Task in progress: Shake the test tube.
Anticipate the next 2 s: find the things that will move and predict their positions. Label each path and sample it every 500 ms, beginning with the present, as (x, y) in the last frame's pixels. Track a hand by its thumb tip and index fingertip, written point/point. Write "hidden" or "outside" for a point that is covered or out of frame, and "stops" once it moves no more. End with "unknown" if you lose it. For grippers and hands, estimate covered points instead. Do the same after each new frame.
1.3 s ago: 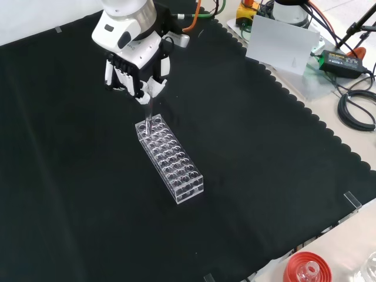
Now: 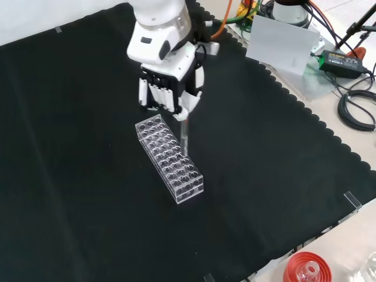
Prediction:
clear test tube: (184, 133) (144, 101) (144, 105) (166, 128) (151, 113)
white five-fingered robot hand: (188, 110)/(182, 118) (148, 84)/(141, 91) (148, 88)/(141, 94) (170, 105)/(163, 112) (155, 93)/(148, 100)

